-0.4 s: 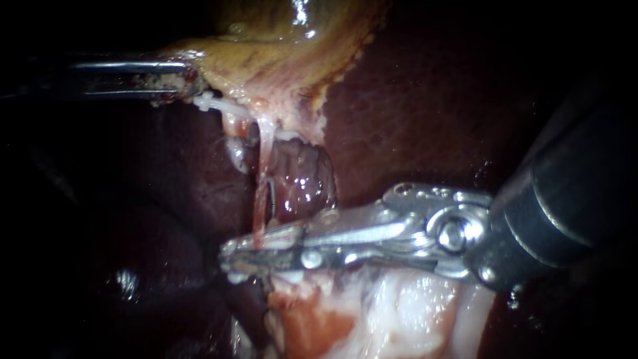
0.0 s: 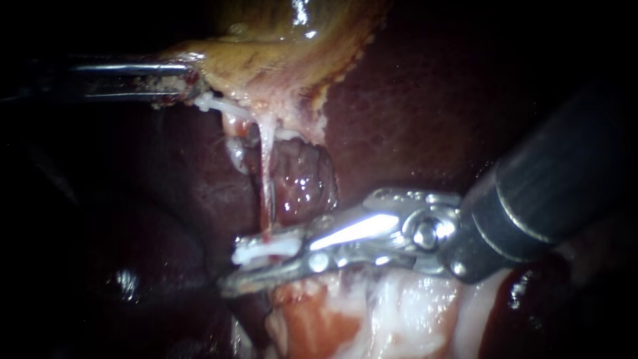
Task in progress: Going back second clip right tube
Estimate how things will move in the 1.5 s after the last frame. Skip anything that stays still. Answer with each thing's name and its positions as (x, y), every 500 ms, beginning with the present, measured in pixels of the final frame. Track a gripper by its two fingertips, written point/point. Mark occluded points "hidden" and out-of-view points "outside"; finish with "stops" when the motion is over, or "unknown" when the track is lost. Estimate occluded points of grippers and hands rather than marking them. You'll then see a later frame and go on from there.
white surgical clip: (265, 250) (287, 232) (291, 233) (303, 237)
yellow gallbladder: (282, 56) (281, 56) (284, 57) (301, 63)
left gripper: (202, 77)/(198, 97) (199, 78)/(196, 99) (207, 83)/(203, 103) (235, 103)/(230, 122)
right gripper: (235, 241)/(221, 289) (298, 200)/(285, 257) (370, 183)/(364, 247) (384, 184)/(383, 250)

